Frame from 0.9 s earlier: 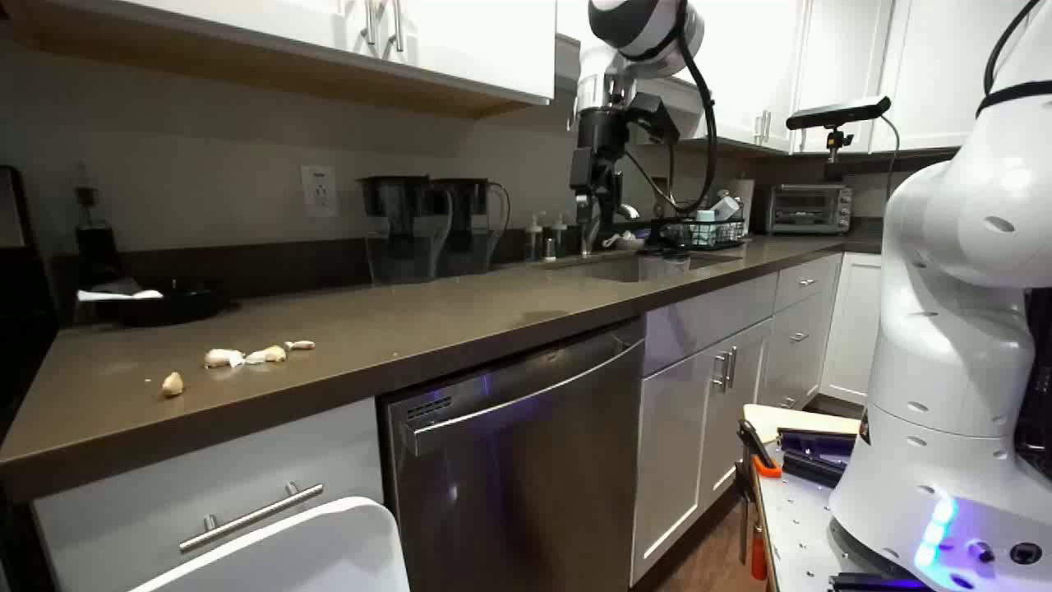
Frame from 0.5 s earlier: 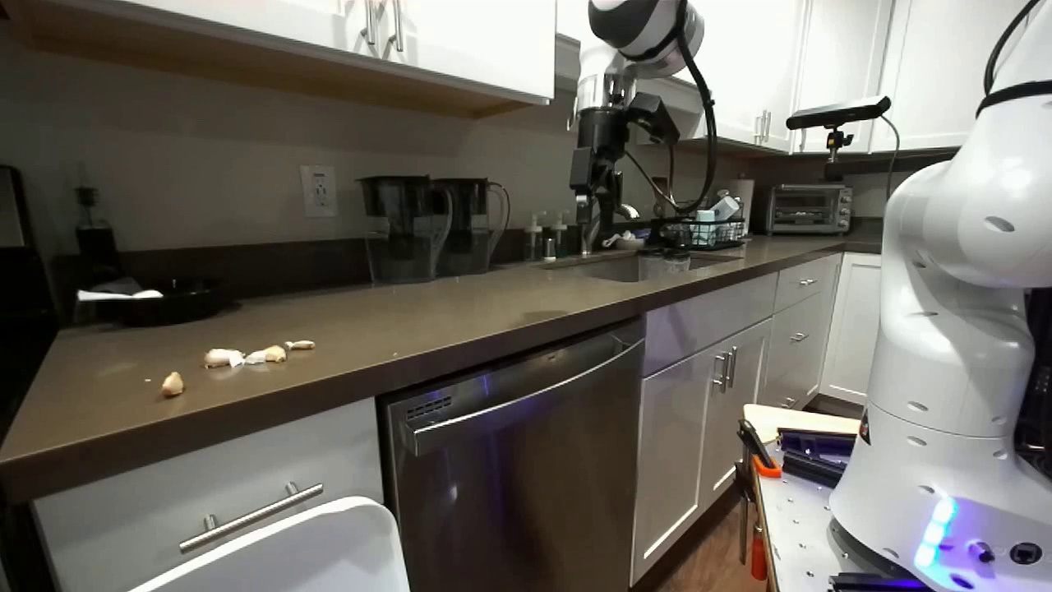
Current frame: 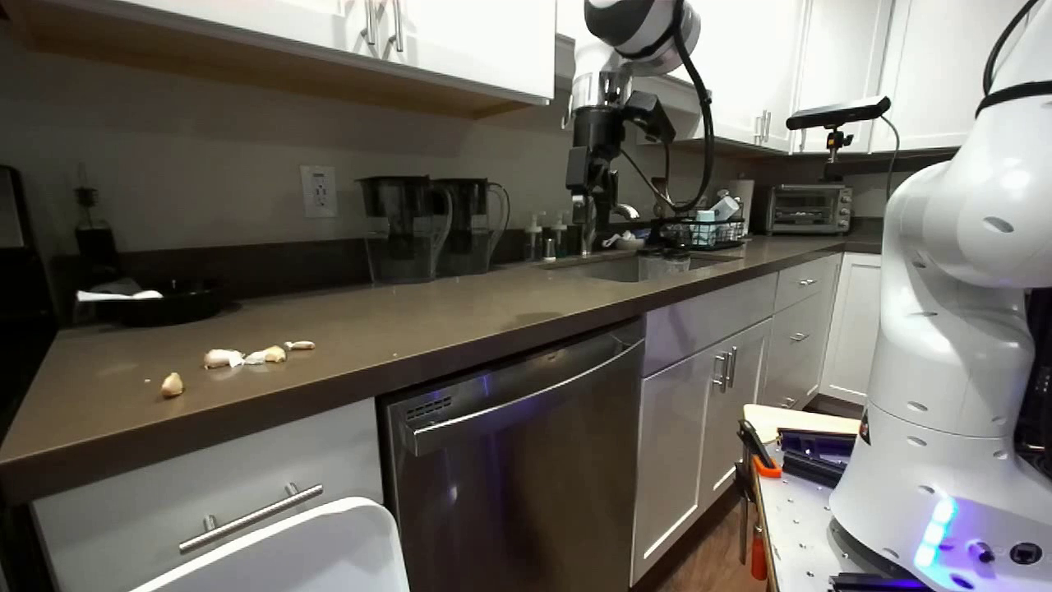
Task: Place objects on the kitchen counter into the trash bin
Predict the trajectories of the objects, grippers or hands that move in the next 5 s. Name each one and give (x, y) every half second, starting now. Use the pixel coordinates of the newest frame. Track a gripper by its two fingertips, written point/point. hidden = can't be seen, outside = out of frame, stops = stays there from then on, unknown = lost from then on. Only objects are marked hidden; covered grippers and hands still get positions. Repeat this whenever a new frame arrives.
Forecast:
small garlic peel: (299, 344) (299, 344) (299, 344) (299, 344) (299, 344) (299, 344) (302, 342) (306, 340) (312, 338) (319, 338) (326, 337)
black robot gripper: (580, 238)/(602, 232) (529, 212)/(552, 212) (463, 224)/(487, 222) (396, 239)/(421, 234) (340, 268)/(362, 258) (308, 310)/(324, 295) (299, 332)/(310, 318) (298, 343)/(304, 335) (301, 348)/(306, 341) (305, 350)/(310, 342) (310, 352)/(315, 344)

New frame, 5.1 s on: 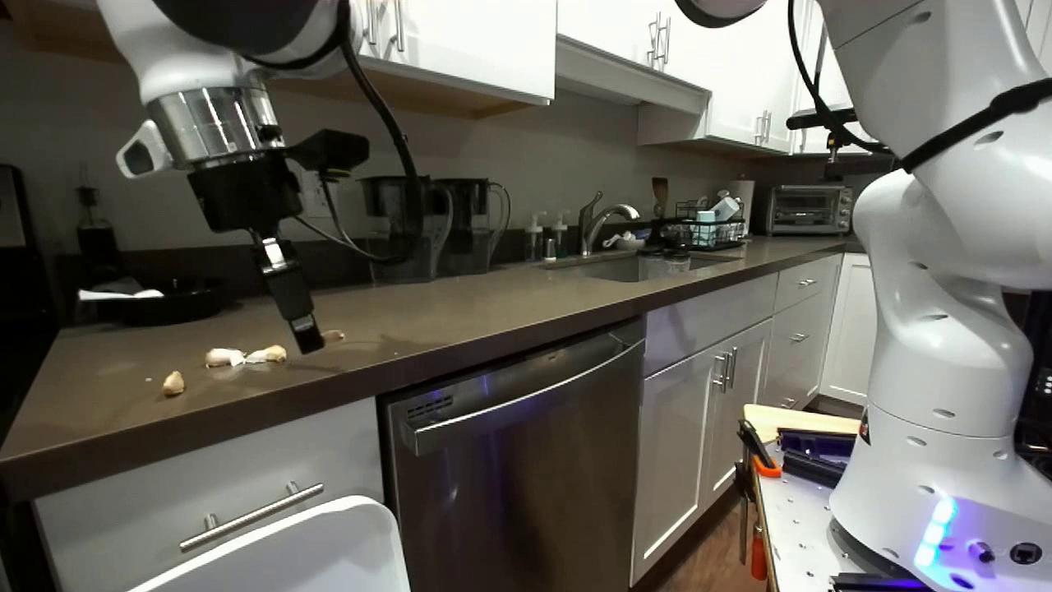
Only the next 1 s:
black robot gripper: (311, 352)/(316, 344) (303, 348)/(308, 340) (283, 356)/(284, 347)

